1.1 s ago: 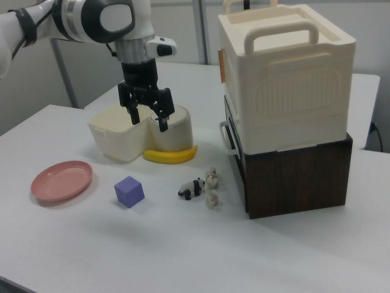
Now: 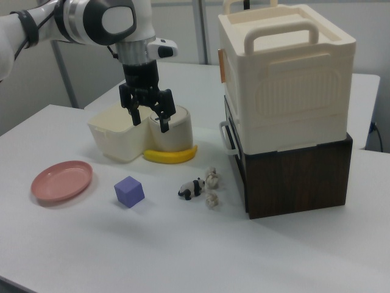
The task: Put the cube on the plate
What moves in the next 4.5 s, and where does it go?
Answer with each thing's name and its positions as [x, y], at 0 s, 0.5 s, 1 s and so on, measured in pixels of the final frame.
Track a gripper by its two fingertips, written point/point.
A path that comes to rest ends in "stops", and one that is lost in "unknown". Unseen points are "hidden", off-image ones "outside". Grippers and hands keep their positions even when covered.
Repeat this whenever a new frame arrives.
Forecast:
purple cube: [129, 192] [129, 192] [129, 192] [128, 191] [127, 189] [126, 188] [100, 184] [68, 179] [60, 178] [60, 178]
gripper: [164, 130]/[138, 124] [168, 130]/[143, 125] [151, 152]/[129, 143] [143, 173]/[123, 164] [141, 190]/[123, 182] [139, 193]/[127, 188] [88, 164]/[78, 159] [65, 169]/[50, 161] [85, 148]/[67, 143] [131, 133]/[109, 128]

